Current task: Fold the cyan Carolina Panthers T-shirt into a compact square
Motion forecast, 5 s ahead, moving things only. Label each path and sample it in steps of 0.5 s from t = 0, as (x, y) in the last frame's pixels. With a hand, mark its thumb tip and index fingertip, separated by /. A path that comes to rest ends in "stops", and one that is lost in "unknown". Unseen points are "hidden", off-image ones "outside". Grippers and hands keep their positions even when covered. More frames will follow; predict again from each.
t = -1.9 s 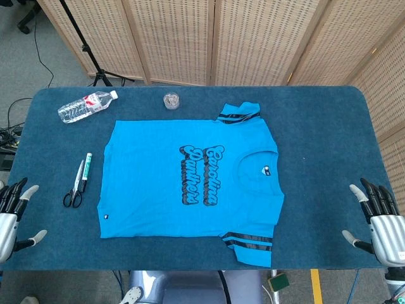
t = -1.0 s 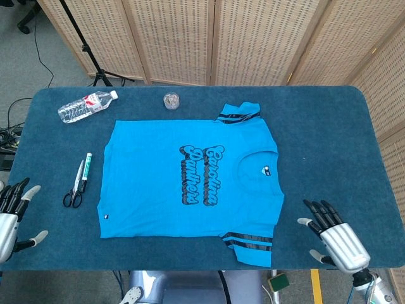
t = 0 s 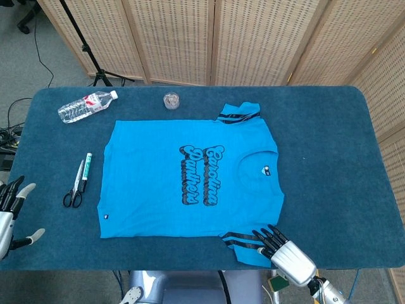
left robot hand: (44, 229)/(35, 184) (45, 229)/(35, 184) (45, 229)/(36, 184) (45, 229)/(37, 184) (45, 229)/(36, 184) (45, 229)/(36, 184) (45, 229)/(36, 184) (46, 229)/(37, 184) (46, 229)/(38, 184) (50, 229)/(45, 185) (66, 236)/(70, 197)
right robot hand: (277, 271)/(259, 251) (273, 270)/(255, 252) (272, 269)/(255, 252) (272, 268)/(255, 251) (270, 267)/(253, 250) (267, 266)/(252, 251) (264, 265)/(251, 251) (264, 263)/(254, 253) (264, 259)/(257, 253) (266, 252)/(262, 248) (270, 245)/(266, 242)

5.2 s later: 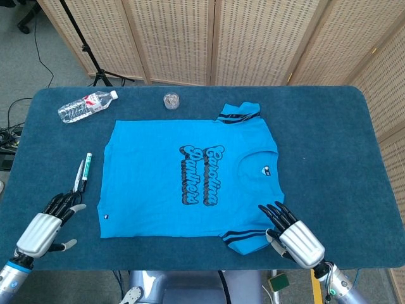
cyan Carolina Panthers T-shirt: (193, 179) (193, 179) (193, 179) (193, 179) (193, 179) (193, 180) (193, 180) (192, 187) (190, 198) (189, 206) (189, 210)
left robot hand: (76, 240)/(85, 206) (96, 245)/(104, 225) (102, 241)/(107, 229) (106, 240)/(109, 230) (105, 237)/(108, 229) (102, 235)/(106, 231) (100, 238)/(104, 234) (95, 247)/(100, 243) (92, 261)/(97, 258) (90, 272)/(95, 269) (90, 279)/(95, 276)
right robot hand: (271, 242)/(268, 239) (273, 241)/(270, 237) (274, 240)/(271, 237) (274, 240)/(271, 236) (273, 240)/(270, 237) (274, 245)/(270, 242) (274, 257)/(271, 254) (274, 276)/(270, 273) (274, 296)/(270, 293) (273, 303)/(268, 301) (271, 303)/(267, 303)

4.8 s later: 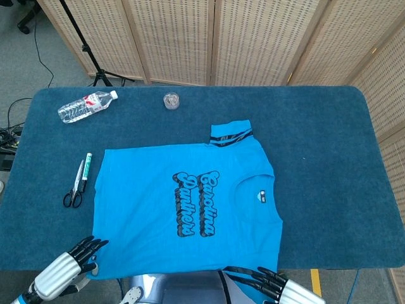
cyan Carolina Panthers T-shirt: (189, 210) (189, 211) (189, 210) (189, 207) (189, 194) (189, 184) (189, 179) (188, 175) (188, 173) stops
left robot hand: (90, 278)/(94, 275) (90, 279)/(95, 276) (89, 275)/(94, 272) (92, 256)/(96, 253) (94, 219)/(98, 216) (98, 190)/(102, 186) (103, 172)/(106, 167) (105, 162)/(108, 157) (102, 155)/(105, 150) (101, 153)/(103, 140) (101, 154)/(101, 129)
right robot hand: (271, 303)/(267, 303) (271, 303)/(267, 303) (270, 303)/(265, 303) (271, 286)/(268, 282) (275, 241)/(272, 238) (276, 199)/(273, 195) (268, 167)/(265, 164) (260, 148)/(258, 144) (255, 135)/(254, 132) (252, 128)/(250, 125) (248, 126)/(247, 122)

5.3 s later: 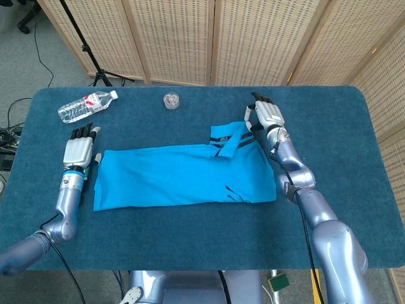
left robot hand: (99, 153)/(99, 127) (97, 153)/(97, 127) (98, 155)/(100, 128) (94, 170)/(98, 142) (90, 193)/(96, 165) (87, 209)/(94, 181) (93, 214)/(101, 188) (98, 213)/(107, 190) (99, 212)/(108, 191) (99, 212)/(107, 191) (100, 210)/(108, 187)
right robot hand: (247, 123)/(246, 120) (246, 123)/(251, 84) (256, 126)/(260, 87) (276, 157)/(277, 115) (315, 189)/(321, 145) (325, 206)/(337, 162) (327, 211)/(340, 166) stops

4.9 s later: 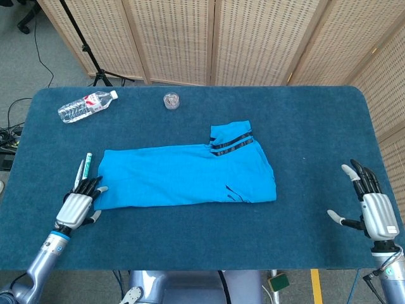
cyan Carolina Panthers T-shirt: (187, 172) (187, 172) (187, 172) (187, 172) (179, 173) (167, 175) (149, 177) (129, 180) (123, 181) (134, 181) (148, 181)
left robot hand: (100, 210)/(108, 187) (100, 207)/(109, 184) (101, 206)/(105, 201) (98, 204)/(102, 199) (85, 201)/(89, 195) (65, 196)/(69, 191) (42, 190)/(46, 185) (18, 188)/(22, 182) (15, 182)/(19, 175) (46, 174)/(50, 167) (103, 173)/(108, 168)

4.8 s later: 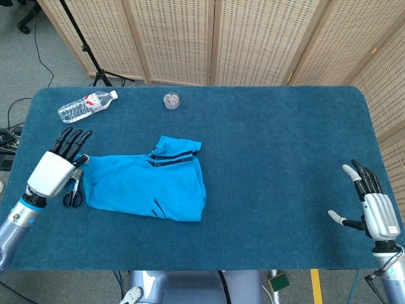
cyan Carolina Panthers T-shirt: (145, 181) (154, 181) (161, 181) stops
green and white marker: hidden (82, 165) (81, 156) (81, 149) stops
left robot hand: (82, 169)/(87, 163) (135, 179)/(140, 175) (168, 199)/(173, 194) (190, 213)/(196, 210) (184, 213)/(207, 198) (168, 208)/(196, 186) (150, 202)/(169, 184) (144, 203)/(159, 187) (145, 205)/(159, 189) (149, 204)/(163, 189) (148, 203)/(161, 190)

